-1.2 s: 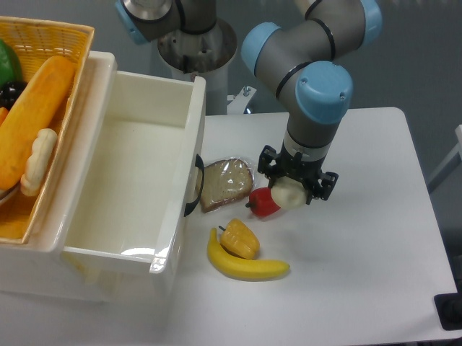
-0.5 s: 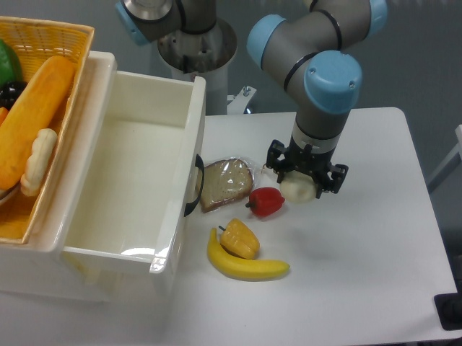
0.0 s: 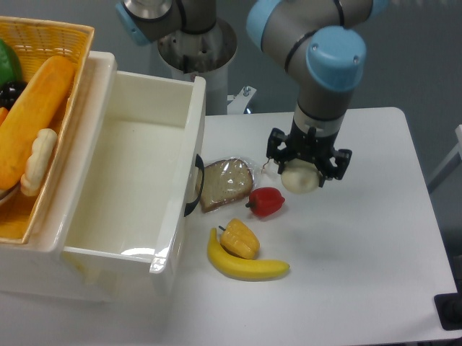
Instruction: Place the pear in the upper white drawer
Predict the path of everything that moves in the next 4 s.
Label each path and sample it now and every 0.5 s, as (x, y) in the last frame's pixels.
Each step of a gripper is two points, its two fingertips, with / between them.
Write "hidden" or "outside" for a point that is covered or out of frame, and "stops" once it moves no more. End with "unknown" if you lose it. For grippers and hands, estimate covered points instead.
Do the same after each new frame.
pale round pear: (300, 177) (281, 159) (251, 140) (220, 128) (185, 123) (162, 126) (152, 167) (141, 207) (134, 239)
gripper: (318, 182)/(287, 172) (302, 164)/(268, 156) (268, 143)/(232, 135) (239, 133)/(202, 123) (203, 130)/(165, 118) (180, 135)/(145, 122) (164, 136)/(129, 122) (166, 136)/(121, 116) (180, 136)/(133, 117)

